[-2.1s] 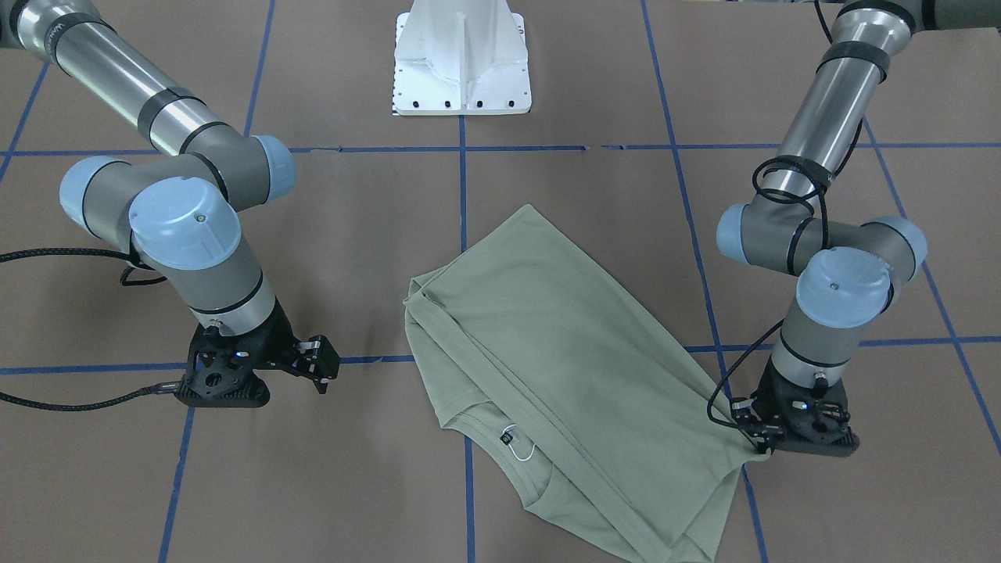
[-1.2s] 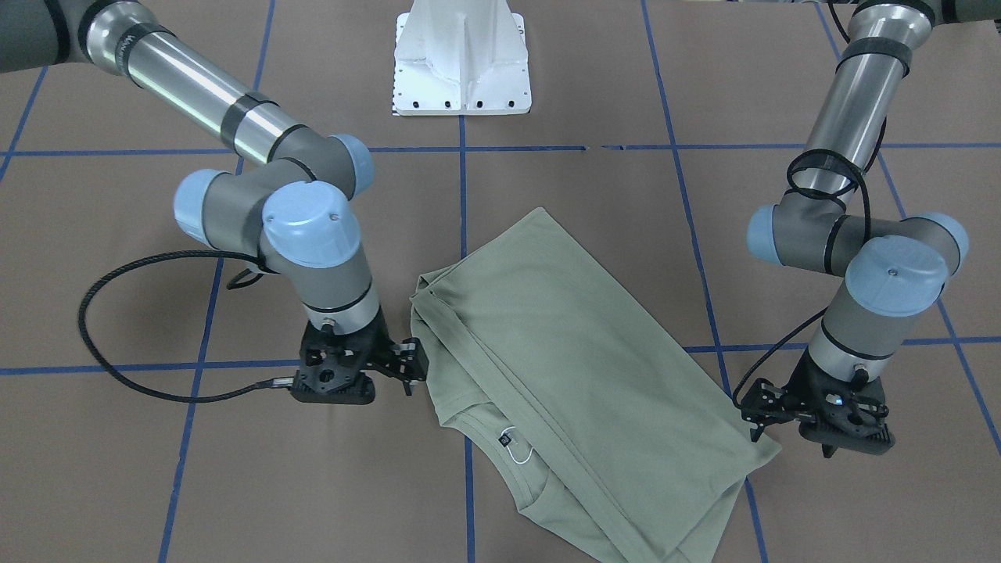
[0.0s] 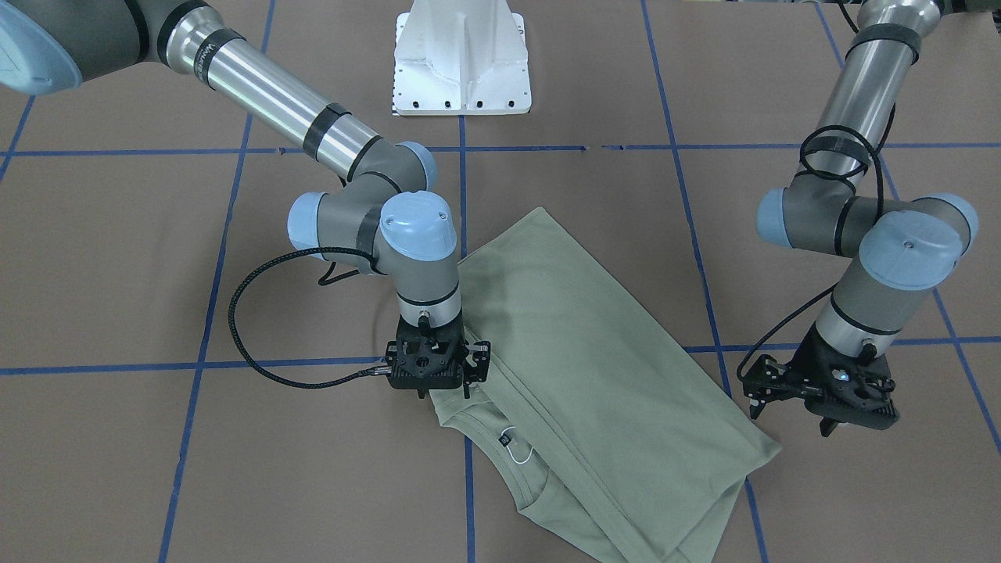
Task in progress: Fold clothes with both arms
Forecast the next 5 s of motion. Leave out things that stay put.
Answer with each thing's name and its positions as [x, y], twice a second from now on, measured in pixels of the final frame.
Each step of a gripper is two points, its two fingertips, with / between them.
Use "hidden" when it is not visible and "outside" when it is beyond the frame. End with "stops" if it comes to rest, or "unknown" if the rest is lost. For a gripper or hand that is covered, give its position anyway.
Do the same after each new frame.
olive green T-shirt: [582, 394] [582, 394] [568, 388] [529, 370] [490, 353] [472, 344] [468, 341] stops
robot's right gripper: [466, 395]/[424, 394] [462, 396]/[427, 395] [447, 396]/[445, 396] [419, 360]/[417, 360] [372, 275]/[370, 275] [354, 234]/[350, 234] [376, 228]/[333, 229] [420, 217]/[364, 219] [416, 196]/[365, 203] [410, 186]/[373, 194] [407, 183]/[376, 191]

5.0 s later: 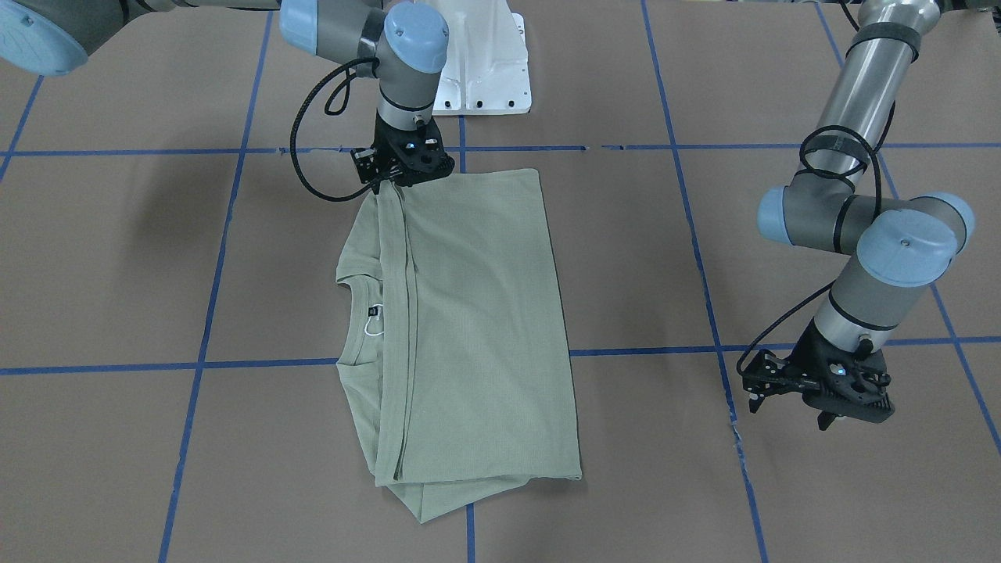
robot's left gripper: [817, 425]/[753, 409] [816, 425]/[753, 409] [815, 425]/[752, 408] [815, 425]/[752, 408] [815, 425]/[752, 408] [814, 425]/[751, 408] [814, 425]/[750, 408] [813, 424]/[750, 407] [810, 423]/[747, 406] [802, 420]/[740, 404] [738, 380]/[681, 368]
robot's right gripper: [407, 183]/[376, 191] [388, 189]/[385, 190] [355, 178]/[355, 179] [363, 165]/[349, 165] [390, 181]/[338, 184] [396, 244]/[337, 251] [400, 295]/[343, 303] [388, 301]/[332, 309] [340, 312]/[282, 320] [290, 328]/[229, 338] [341, 328]/[279, 336]

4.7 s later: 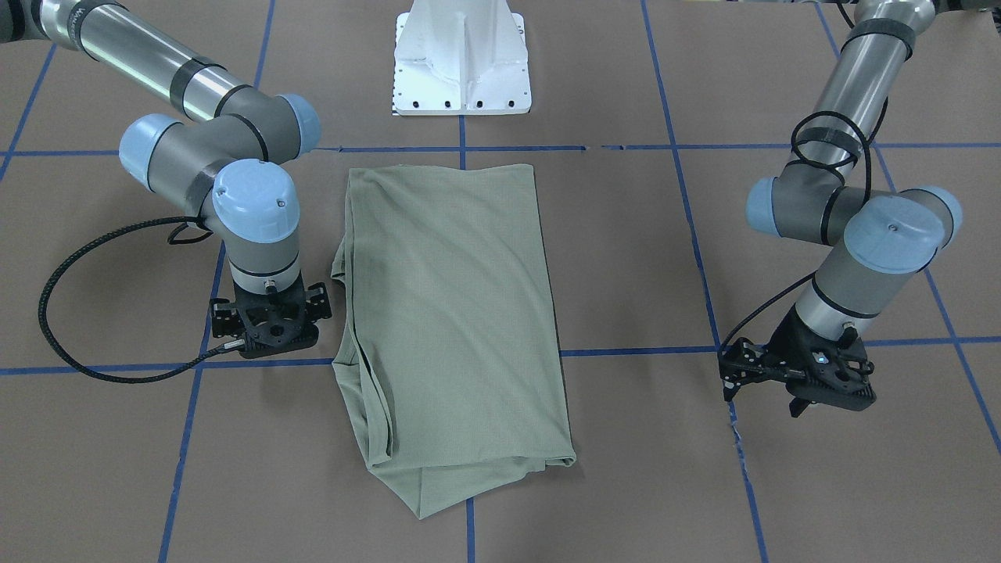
robot's left gripper: [789, 413]/[728, 398] [696, 345]/[642, 332] [660, 293]/[609, 277] [658, 290]/[608, 275] [658, 290]/[608, 275] [657, 290]/[606, 274] [636, 275]/[587, 260] [595, 211]/[551, 199] [561, 152]/[520, 145] [541, 151]/[501, 151] [530, 159]/[495, 156]
robot's right gripper: [305, 329]/[243, 341] [358, 322]/[297, 329] [391, 349]/[331, 356] [387, 370]/[327, 379] [370, 377]/[309, 388] [311, 388]/[248, 404] [327, 354]/[262, 365] [364, 241]/[310, 249] [375, 174]/[329, 180] stops

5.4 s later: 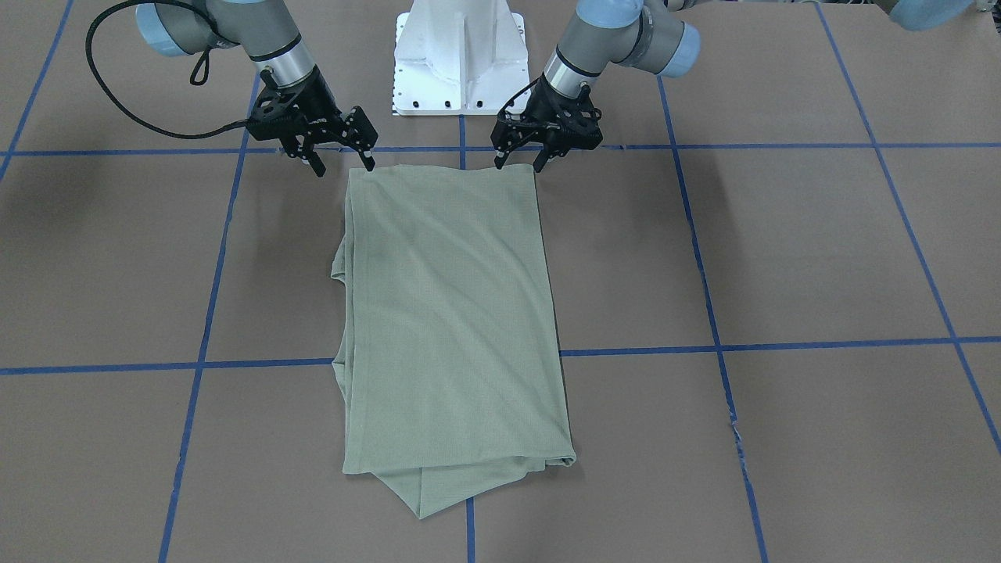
robot's left gripper: [533, 172]/[498, 168] [539, 180]/[504, 178] [536, 180]/[505, 178] [533, 180]/[507, 178] [529, 180]/[507, 178] [514, 176]/[513, 176] [509, 174]/[508, 174] stops
robot's right gripper: [371, 170]/[326, 175] [371, 170]/[326, 175] [371, 170]/[326, 175] [371, 170]/[325, 176] [371, 171]/[325, 176] [371, 172]/[327, 174] [382, 181]/[347, 165] [399, 180]/[366, 159] [399, 186]/[366, 165] [405, 187]/[374, 169] [407, 189]/[378, 171]

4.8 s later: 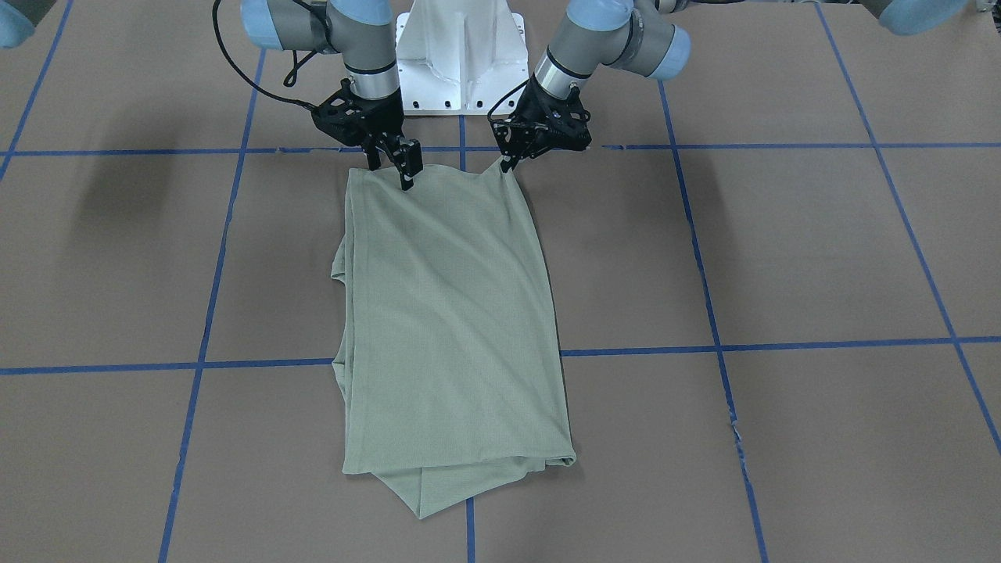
olive green T-shirt: [452, 330] [452, 330] [452, 325] [451, 311] [452, 287] [455, 258] [457, 270] [459, 295] [461, 304] stops
robot's left gripper: [505, 172]/[504, 172] [505, 172]/[504, 172] [504, 171]/[503, 171] [496, 144]/[495, 144] [502, 72]/[501, 71] [518, 102]/[517, 102] [548, 200]/[547, 200] [551, 234]/[550, 234] [548, 270]/[546, 270] [556, 300]/[554, 300] [560, 303]/[538, 302]
robot's right gripper: [407, 188]/[377, 170] [406, 188]/[386, 174] [400, 183]/[399, 181] [406, 166]/[405, 165] [389, 99]/[387, 98] [389, 108]/[387, 107] [400, 194]/[398, 193] [407, 250]/[405, 249] [413, 306]/[410, 305] [414, 327]/[411, 326] [419, 337]/[409, 333]

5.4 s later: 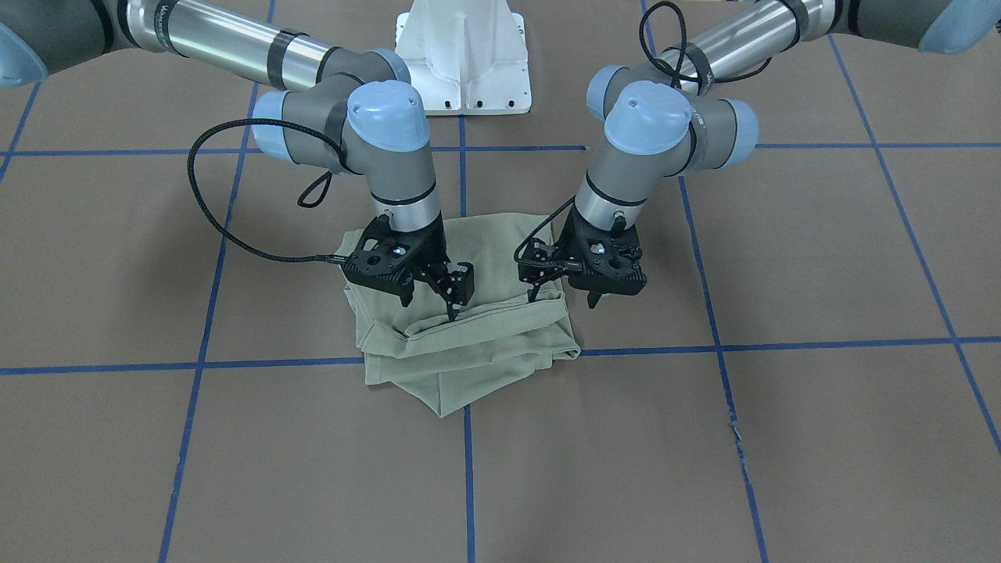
robot's left gripper: [582, 306]/[535, 300] [600, 311]/[543, 302] [601, 310]/[545, 301] [602, 310]/[545, 301] [600, 309]/[544, 300] [574, 290]/[520, 284] [570, 289]/[518, 285] [591, 322]/[538, 324] [644, 390]/[588, 397] [647, 397]/[589, 401] [655, 358]/[596, 356]
robot's right gripper: [450, 319]/[410, 307] [476, 281]/[421, 278] [466, 309]/[411, 310] [425, 361]/[366, 359] [370, 435]/[304, 429] [366, 436]/[295, 436] [362, 432]/[292, 433] [358, 429]/[288, 431] [355, 430]/[285, 431] [350, 427]/[280, 428] [300, 422]/[229, 428]

